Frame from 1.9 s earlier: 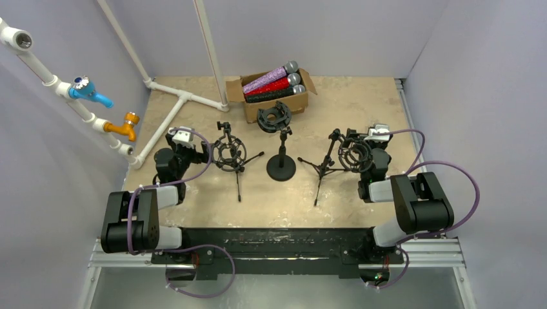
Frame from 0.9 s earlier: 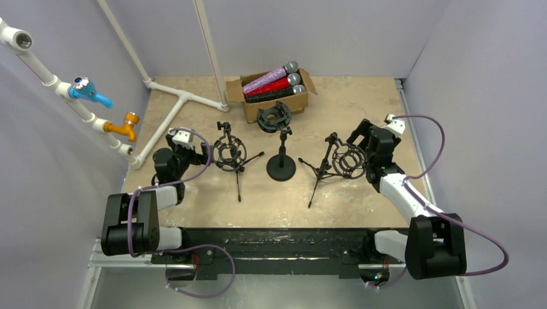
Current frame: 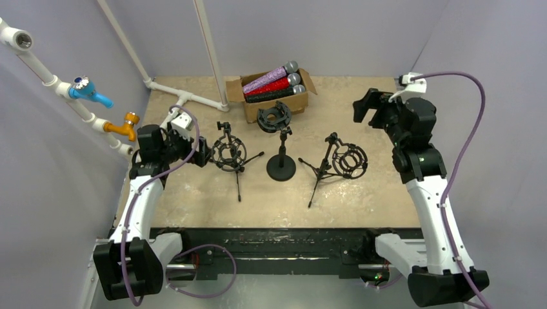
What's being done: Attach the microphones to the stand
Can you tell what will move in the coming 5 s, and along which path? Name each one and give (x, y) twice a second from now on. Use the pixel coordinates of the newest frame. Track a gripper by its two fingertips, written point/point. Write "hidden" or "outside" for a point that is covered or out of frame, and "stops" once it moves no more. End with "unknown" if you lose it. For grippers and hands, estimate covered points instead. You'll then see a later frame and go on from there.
black tripod microphone stand: (334, 164) (334, 164) (335, 160) (340, 138) (343, 114) (340, 112) stops
black tripod microphone stand: (233, 157) (233, 157) (233, 157) (233, 157) (233, 157) (235, 157) (231, 151) (218, 135) (200, 117) (191, 116) (189, 116)
robot's left gripper: (194, 140)/(214, 151) (200, 148)/(218, 160) (204, 149)/(220, 163) (209, 147)/(223, 165) (213, 137)/(227, 153) (222, 133)/(234, 148) (232, 140)/(235, 144) (211, 122)/(212, 124) (187, 106)/(192, 109) (179, 119)/(202, 130) (193, 148)/(213, 160)
robot's right gripper: (355, 103)/(382, 105) (324, 132)/(348, 122) (324, 137)/(332, 133) (328, 104)/(338, 101) (338, 80)/(348, 79) (336, 81)/(345, 80) (330, 80)/(353, 78) (317, 68)/(345, 64) (272, 116)/(295, 103) (273, 121)/(292, 110) (279, 112)/(294, 105)

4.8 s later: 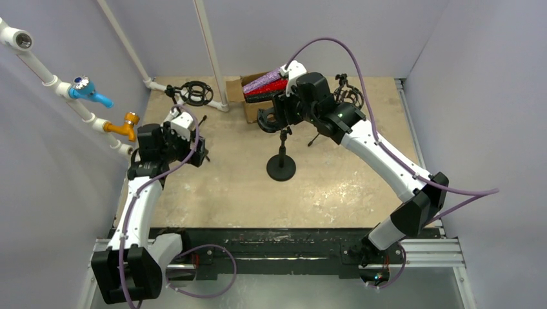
black round-base microphone stand: (278, 142) (275, 144) (237, 148) (223, 149) stops
open cardboard box: (273, 95) (273, 95) (273, 95) (273, 95) (273, 95) (273, 95) (273, 95) (273, 95) (273, 95) (273, 96) (276, 106)
red glitter microphone: (273, 86) (273, 86) (273, 86) (273, 86) (273, 86) (273, 86) (273, 86) (273, 86) (273, 86) (273, 87) (276, 97)
black glitter microphone: (276, 94) (276, 94) (276, 94) (276, 94) (276, 94) (276, 94) (276, 94) (276, 94) (276, 94) (277, 95) (285, 104)
robot's left gripper: (186, 140)/(207, 151) (201, 143)/(219, 155) (194, 130)/(214, 141) (188, 128)/(210, 139) (186, 130)/(208, 140) (181, 125)/(206, 136) (182, 129)/(207, 140) (180, 128)/(205, 140) stops
robot's right gripper: (276, 114)/(292, 106) (278, 112)/(282, 110) (236, 114)/(240, 112) (216, 117)/(224, 113) (231, 97)/(251, 89) (242, 91)/(253, 88) (238, 92)/(248, 89) (235, 99)/(244, 96) (236, 99)/(249, 94) (241, 97)/(244, 96) (253, 117)/(253, 117)

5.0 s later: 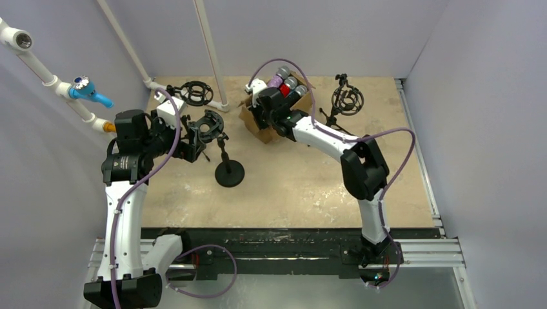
black round-base microphone stand: (220, 149) (220, 149) (220, 148) (221, 144) (221, 143) (216, 145) (211, 146) (209, 147) (209, 147) (209, 147) (213, 139)
open cardboard box: (276, 107) (278, 137) (278, 150) (277, 150) (277, 150) (273, 159) (270, 168) (269, 173) stops
purple glitter microphone: (269, 89) (267, 123) (267, 138) (268, 138) (268, 138) (263, 148) (258, 158) (256, 163) stops
red glitter microphone: (276, 98) (277, 130) (278, 144) (279, 144) (279, 143) (275, 152) (270, 161) (268, 166) stops
black glitter microphone: (285, 105) (289, 135) (290, 148) (290, 148) (290, 148) (287, 156) (283, 163) (282, 167) stops
robot's left gripper: (181, 133)/(205, 145) (195, 147)/(213, 160) (208, 165)/(222, 179) (212, 153)/(225, 168) (210, 149)/(224, 167) (210, 169)/(221, 190) (212, 165)/(225, 183) (206, 165)/(221, 183) (180, 136)/(201, 152) (176, 132)/(198, 142) (173, 132)/(196, 142)
robot's right gripper: (255, 120)/(255, 120) (266, 164)/(266, 164) (268, 177)/(275, 170) (281, 153)/(287, 150) (292, 156)/(303, 153) (296, 154)/(296, 154) (295, 168)/(295, 168) (279, 165)/(292, 160) (219, 162)/(232, 146) (206, 157)/(217, 144) (213, 145)/(216, 141)

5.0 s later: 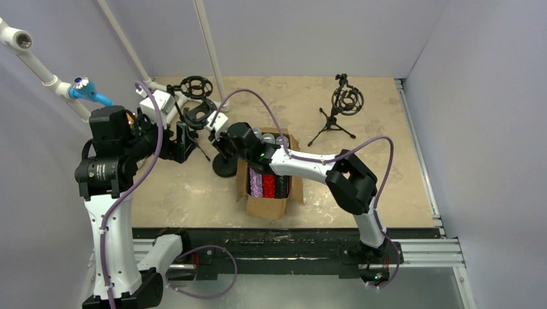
black round-base microphone stand: (214, 138) (234, 111) (238, 112) stops
open cardboard box: (269, 173) (269, 173) (269, 174) (269, 175) (267, 175) (257, 176) (225, 187) stops
purple glitter microphone: (256, 163) (256, 163) (256, 164) (256, 164) (253, 165) (240, 170) (212, 176) (209, 175) stops
red glitter microphone: (268, 166) (268, 166) (268, 167) (268, 167) (266, 168) (252, 170) (224, 179) stops
black glitter microphone: (282, 167) (282, 167) (282, 168) (282, 168) (280, 168) (265, 168) (238, 179) stops
light blue microphone: hidden hidden hidden (273, 170) (271, 170) (257, 171) (230, 181) stops
robot's left gripper: (174, 132)/(196, 142) (176, 135)/(199, 146) (187, 146)/(208, 156) (220, 153)/(236, 164) (235, 169)/(248, 177) (235, 175)/(241, 179) (200, 171)/(208, 175) (181, 161)/(195, 167) (183, 168)/(196, 172) (190, 166)/(201, 171) (195, 165)/(204, 172)
robot's right gripper: (214, 142)/(217, 138) (230, 113)/(234, 110) (230, 119)/(246, 110) (248, 110)/(271, 103) (281, 156)/(296, 154) (271, 157)/(273, 156) (237, 172)/(246, 169) (206, 163)/(221, 157) (200, 177)/(215, 171) (197, 177)/(214, 171) (202, 171)/(217, 167)

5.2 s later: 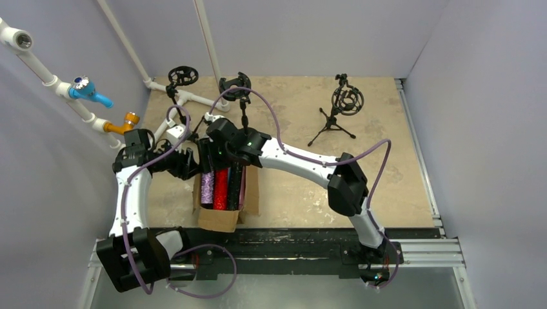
purple glitter microphone: (209, 172) (209, 170) (207, 169) (208, 165) stops
robot's left gripper: (194, 162)/(203, 169) (196, 157)/(205, 164) (192, 156)/(202, 164) (178, 156)/(189, 162) (189, 150)/(200, 158) (190, 160)/(201, 170) (154, 149)/(169, 155) (126, 154)/(144, 159) (169, 158)/(185, 166) (176, 160)/(190, 169) (176, 161)/(190, 170)
robot's right gripper: (201, 168)/(216, 165) (207, 166)/(216, 164) (207, 166)/(214, 164) (201, 164)/(216, 160) (202, 156)/(216, 153) (205, 163)/(212, 160) (205, 167)/(212, 164) (205, 173)/(213, 169) (192, 138)/(212, 130) (197, 148)/(220, 140) (195, 147)/(216, 137)

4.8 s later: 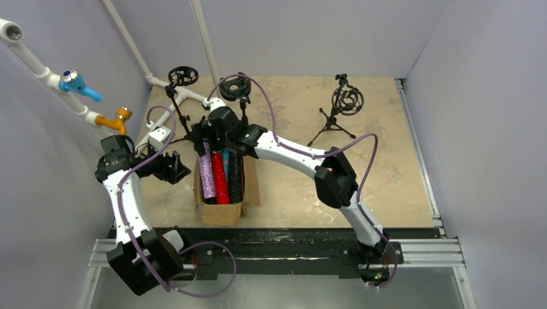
purple glitter microphone: (206, 164) (206, 164) (207, 163) (202, 156) (229, 157) (253, 163) (259, 171) (265, 179) (255, 181) stops
robot's right gripper: (196, 148)/(216, 139) (192, 142)/(213, 131) (192, 142)/(206, 135) (190, 126)/(202, 120) (208, 128)/(219, 123) (267, 123)/(278, 120) (270, 146)/(282, 145) (261, 154)/(275, 153) (258, 151)/(275, 150) (215, 142)/(233, 136) (208, 170)/(224, 164)

